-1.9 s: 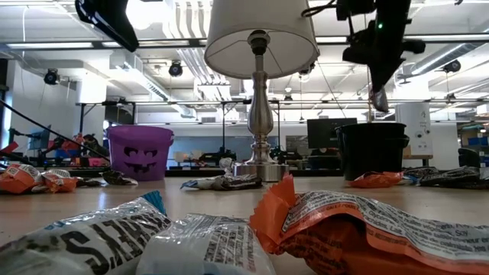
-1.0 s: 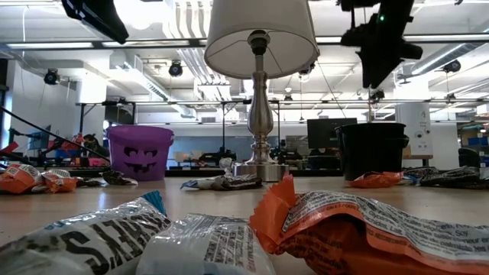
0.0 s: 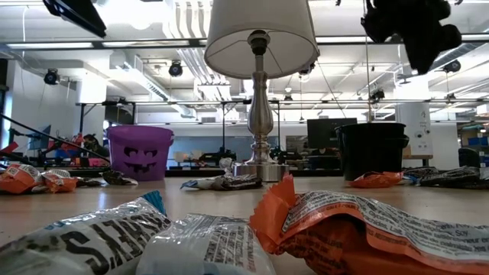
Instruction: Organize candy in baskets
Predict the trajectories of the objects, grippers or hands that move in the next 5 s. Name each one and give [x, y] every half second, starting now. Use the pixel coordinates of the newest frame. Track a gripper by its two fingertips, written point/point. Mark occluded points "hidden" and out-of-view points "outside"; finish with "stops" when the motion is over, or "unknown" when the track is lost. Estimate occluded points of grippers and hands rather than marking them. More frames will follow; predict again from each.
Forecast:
dark brown candy bar: [449, 177] [449, 177] [449, 177] [449, 177] [447, 176] [444, 173] [440, 173] [436, 178] [431, 183] [428, 181] [426, 180]
robot's left gripper: [104, 35]/[104, 30] [98, 30]/[97, 23] [98, 30]/[96, 22] [101, 28]/[99, 20] stops
robot's right gripper: [418, 69]/[423, 74] [462, 114]/[466, 115] [469, 157]/[474, 155] [476, 177]/[481, 173] [478, 177]/[478, 177] [457, 160]/[457, 160] [453, 174]/[453, 174] [453, 183]/[453, 183] [448, 183]/[455, 184] [431, 172]/[440, 174] [427, 189]/[439, 191]

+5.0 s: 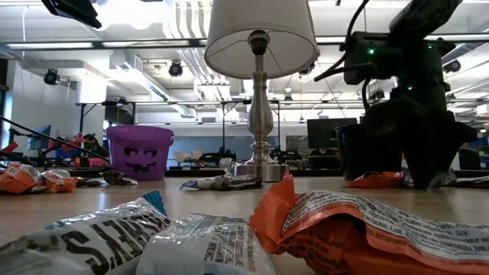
dark brown candy bar: [426, 180] [430, 168] [423, 146] [359, 80] [274, 41] hidden hidden hidden hidden hidden hidden
robot's left gripper: [100, 26]/[97, 18] [100, 26]/[97, 18] [100, 25]/[98, 16] outside outside outside outside outside outside outside outside
robot's right gripper: [427, 189]/[439, 191] [438, 198]/[439, 198] [439, 146]/[440, 146] [370, 79]/[370, 79] [263, 32]/[264, 32] outside outside outside stops

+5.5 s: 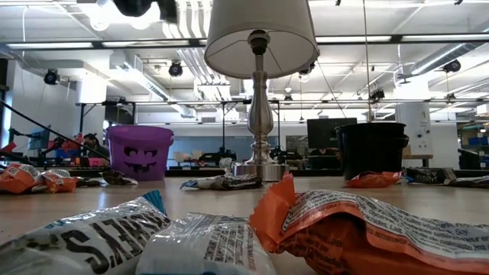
dark brown candy bar: [168, 8] [143, 55] [137, 79] hidden hidden hidden hidden hidden hidden hidden hidden
robot's left gripper: [173, 0]/[173, 0] [149, 51]/[149, 51] [143, 73]/[143, 73] [146, 77]/[148, 77] [154, 64]/[154, 56] [151, 60]/[150, 52] [151, 58]/[150, 50] [157, 55]/[157, 47] [161, 52]/[161, 44] stops
robot's right gripper: outside outside/[260, 13] [272, 37]/[282, 46] [270, 36]/[282, 46] [258, 37]/[268, 49] [256, 80]/[267, 90] [254, 112]/[261, 120] [249, 116]/[251, 124] [250, 132]/[248, 137] [237, 172]/[236, 173] [244, 186]/[243, 185]

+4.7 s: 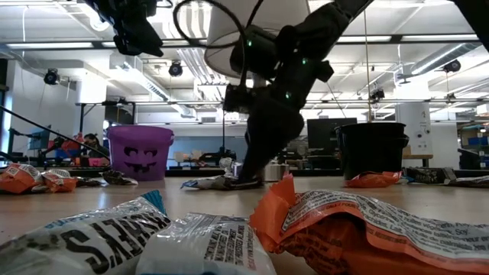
dark brown candy bar: [238, 183] [242, 183] [247, 182] [225, 131] [203, 80] [184, 34] [177, 8] [174, 5] hidden hidden hidden
robot's left gripper: [161, 54]/[161, 46] [161, 54]/[161, 46] [161, 55]/[161, 47] [161, 52]/[161, 43] [161, 41]/[159, 32] [159, 23]/[152, 4] [160, 17]/outside [158, 10]/outside outside outside outside
robot's right gripper: [240, 181]/[239, 181] [245, 192]/[245, 191] [248, 198]/[248, 199] [256, 159]/[256, 159] [215, 95]/[215, 95] [189, 32]/[189, 32] [183, 10]/[183, 10] outside outside outside outside

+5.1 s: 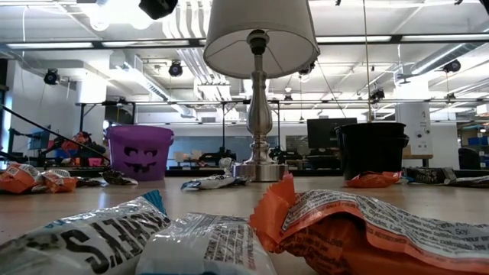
dark brown candy bar: hidden hidden [153, 29] [150, 58] [148, 82] [146, 97] hidden hidden hidden hidden hidden
white candy bar with nutrition label: [206, 247] [206, 247] [206, 247] [206, 247] [206, 247] [206, 247] [206, 247] [206, 247] [206, 247] [196, 247] [186, 247]
robot's left gripper: outside outside [150, 25]/[150, 25] [151, 54]/[151, 54] [149, 78]/[149, 77] [147, 93]/[147, 93] [143, 94]/[143, 90] [137, 88]/[137, 82] [133, 73]/[131, 66] stops
robot's right gripper: outside outside outside [210, 7]/[219, 21] [278, 71]/[283, 75] [301, 89]/[305, 91] [300, 89]/[304, 91] [311, 47]/[314, 63] [329, 45]/[335, 71] [377, 71]/[375, 111] [411, 121]/[399, 166]

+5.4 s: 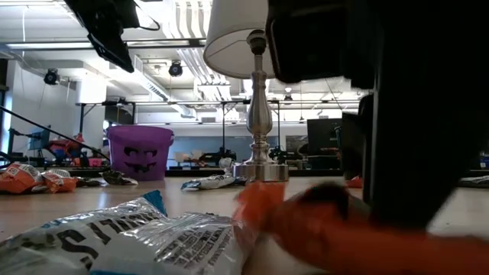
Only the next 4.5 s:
orange-wrapped candy: [361, 235] [377, 231] [378, 173] [370, 79] [368, 79] [373, 91] [369, 101] [368, 107] [370, 107] [372, 108]
robot's left gripper: [132, 71]/[129, 63] [131, 71]/[129, 63] [131, 71]/[129, 63] [132, 72]/[130, 64] [133, 76]/[131, 68] [133, 76]/[131, 68] [137, 65]/[136, 57] [139, 55]/[137, 47] [135, 57]/[133, 49] [134, 57]/[133, 49]
robot's right gripper: [395, 212]/[382, 246] outside [398, 121]/[398, 122] [377, 81]/[378, 81] [373, 80]/[374, 80] [378, 92]/[378, 92] [372, 104]/[373, 104] [373, 108]/[373, 108] stops

